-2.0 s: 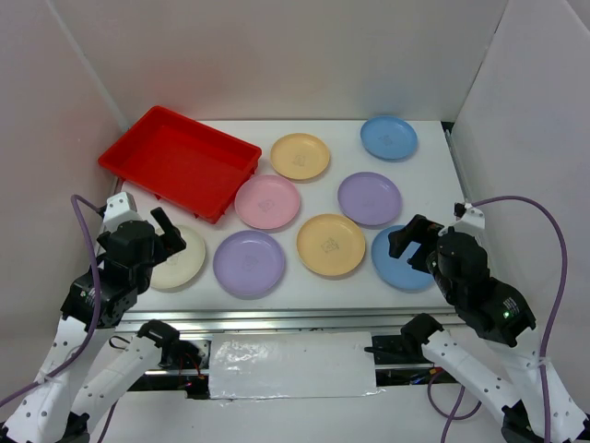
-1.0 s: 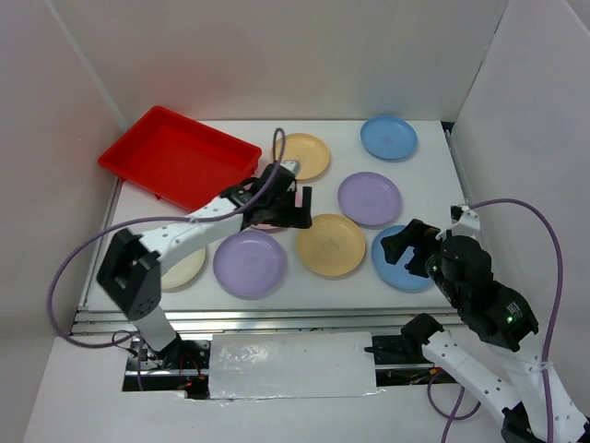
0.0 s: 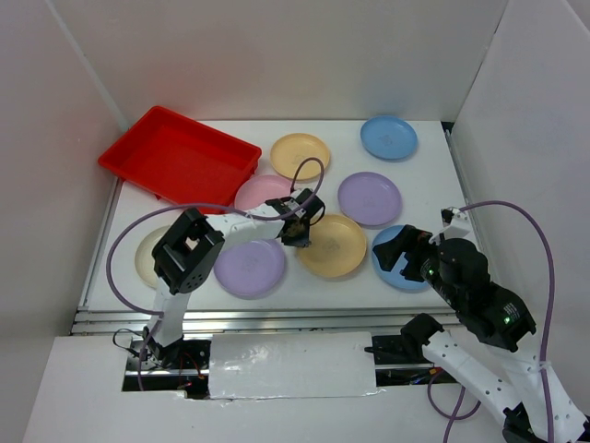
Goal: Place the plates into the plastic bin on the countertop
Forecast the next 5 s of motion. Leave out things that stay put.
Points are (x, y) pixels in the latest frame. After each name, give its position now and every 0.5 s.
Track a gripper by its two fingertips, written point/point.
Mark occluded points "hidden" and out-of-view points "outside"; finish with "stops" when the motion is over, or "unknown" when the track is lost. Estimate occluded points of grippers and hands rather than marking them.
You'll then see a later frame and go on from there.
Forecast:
yellow plate: (331, 246) (327, 247) (227, 150) (198, 138) (196, 158) (195, 174) stops
purple plate: (249, 263) (249, 263) (249, 263) (249, 263) (249, 263) (249, 263) (249, 263) (249, 263) (249, 263) (253, 268) (254, 251)
robot's left gripper: (297, 245)/(302, 245) (293, 238)/(293, 238) (192, 165)/(192, 165) (177, 158)/(177, 158) (173, 183)/(173, 183) (174, 175)/(195, 155) (229, 239)/(259, 237) (202, 290)/(230, 274) (206, 285)/(227, 269) (220, 281)/(223, 279) (233, 276)/(234, 276)
robot's right gripper: (376, 247)/(406, 254) (375, 247)/(405, 254) (373, 245)/(403, 251) (365, 241)/(396, 245) (360, 243)/(391, 246) (359, 244)/(389, 247) (343, 254)/(372, 255) (337, 259)/(364, 258) stops

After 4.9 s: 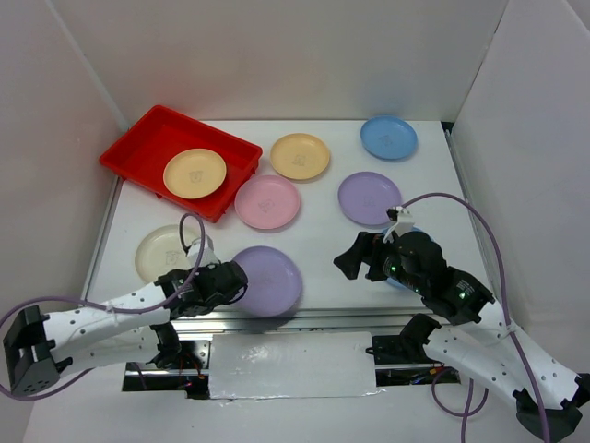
purple plate: (265, 281) (220, 166) (207, 164) (197, 170) stops
pink plate: (267, 202) (267, 202) (267, 202) (267, 202) (267, 202) (267, 202) (271, 203) (279, 226) (236, 165) (208, 168) (194, 170)
robot's left gripper: (229, 286)/(231, 286) (186, 183)/(188, 182) (176, 177)/(177, 176) (151, 172)/(172, 149) (244, 223)/(273, 214) (245, 226)/(267, 207) (243, 232)/(254, 222) (253, 247)/(254, 245) (192, 178)/(193, 176) (180, 184)/(181, 182) (131, 198)/(148, 168)
robot's right gripper: (335, 259)/(362, 258) (326, 254)/(353, 253) (326, 254)/(353, 252) (324, 255)/(352, 253) (328, 247)/(356, 248) (328, 250)/(356, 250) (329, 252)/(357, 251) (329, 252)/(357, 251) (329, 252)/(357, 251) (331, 252)/(359, 250) (324, 252)/(352, 250)

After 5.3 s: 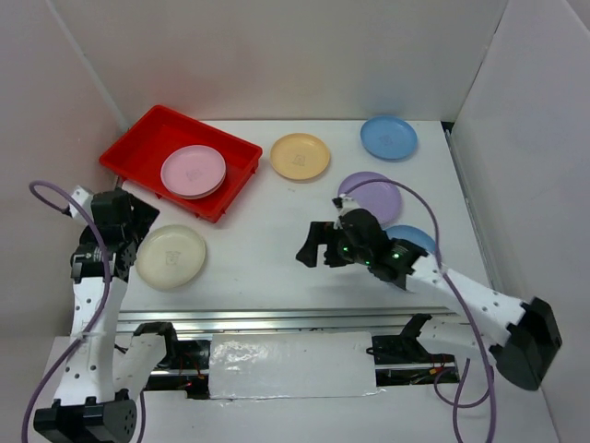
cream plate: (171, 257) (171, 257) (171, 257) (180, 226) (191, 186) (199, 158) (194, 164) stops
purple plate: (370, 198) (370, 198) (370, 198) (370, 198) (370, 198) (370, 198) (370, 198) (370, 198) (369, 199) (359, 203) (290, 171)
robot's left gripper: (129, 239)/(148, 210) (158, 298)/(172, 269) (164, 295)/(170, 275) (154, 285)/(154, 285) (137, 229)/(137, 229) (179, 172)/(179, 172) (154, 189)/(173, 165) (252, 205)/(279, 197) (322, 213)/(346, 207) (340, 204)/(340, 204) (296, 172)/(296, 172)
robot's right gripper: (297, 256)/(324, 254) (262, 265)/(289, 260) (284, 257)/(310, 253) (294, 253)/(320, 249) (302, 250)/(328, 246) (315, 245)/(341, 243) (326, 244)/(353, 243) (367, 220)/(394, 234) (380, 227)/(406, 242) (378, 232)/(403, 244) (373, 234)/(397, 245)

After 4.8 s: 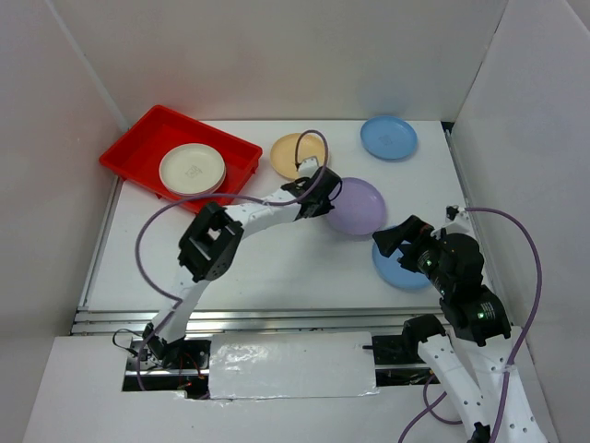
purple plate: (354, 206) (217, 130) (193, 159) (192, 165) stops
blue plate: (407, 258) (407, 258) (407, 258) (407, 258) (407, 258) (369, 236) (257, 171) (203, 167) (189, 163) stops
robot's left gripper: (323, 206)/(323, 206) (191, 152)/(191, 152) (165, 179)/(168, 175) (230, 173)/(257, 158) (348, 253)/(375, 257) (376, 249)/(376, 249) (239, 183)/(239, 183) (171, 185)/(171, 185) (162, 180)/(162, 180) (159, 175)/(159, 175) (163, 181)/(164, 180)
robot's right gripper: (376, 233)/(400, 245) (366, 237)/(389, 248) (363, 238)/(387, 248) (370, 229)/(395, 241) (424, 222)/(448, 240) (412, 233)/(439, 250) (391, 235)/(418, 249) (370, 231)/(395, 243) (363, 228)/(387, 239) stops

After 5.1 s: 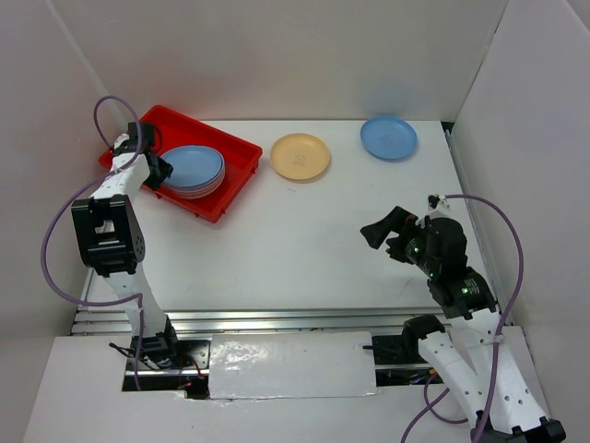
yellow plate: (300, 156) (300, 156) (300, 156) (303, 156) (310, 170) (312, 206) (300, 204) (190, 152) (184, 157) (190, 162) (190, 162)
robot's left gripper: (160, 185)/(167, 176) (152, 163)/(174, 140) (243, 239)/(272, 234) (227, 247)/(257, 241) (221, 240)/(252, 235) (263, 207)/(289, 206) (267, 203)/(267, 203) (171, 174)/(171, 174) (160, 184)/(175, 160) (186, 212)/(209, 195) (214, 234)/(241, 232)
robot's right gripper: (363, 229)/(387, 240) (354, 225)/(378, 237) (326, 182)/(344, 201) (322, 164)/(328, 171) (346, 188)/(346, 188) (348, 213)/(348, 213) (331, 210)/(358, 221) (345, 218)/(370, 231) (344, 218)/(369, 231) (361, 191)/(381, 211) (393, 158)/(397, 183)

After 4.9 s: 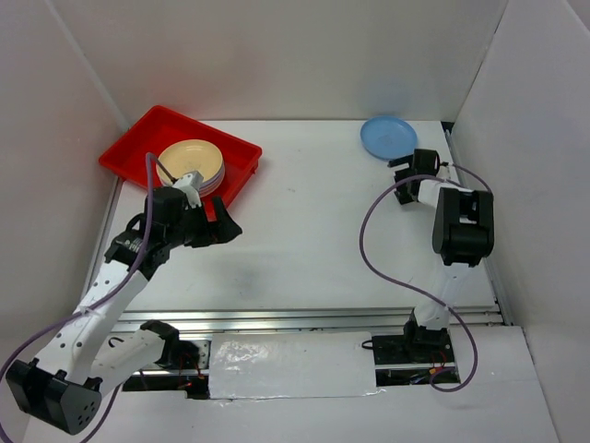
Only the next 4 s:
blue plate: (388, 138) (388, 136) (349, 142) (294, 172) (238, 178) (193, 155) (187, 155) stops
robot's left gripper: (213, 233)/(240, 229) (210, 238)/(238, 236) (204, 232)/(233, 227) (226, 195)/(254, 191) (228, 194)/(228, 194) (166, 174)/(166, 174) (158, 179)/(175, 155) (136, 214)/(168, 200) (125, 263)/(159, 249)
robot's right gripper: (390, 165)/(396, 191) (394, 146)/(395, 157) (390, 158)/(390, 158) (320, 194)/(321, 194) (294, 199)/(317, 205) (326, 221)/(349, 231) (336, 220)/(359, 230) (374, 203)/(405, 208) (459, 250)/(492, 255)

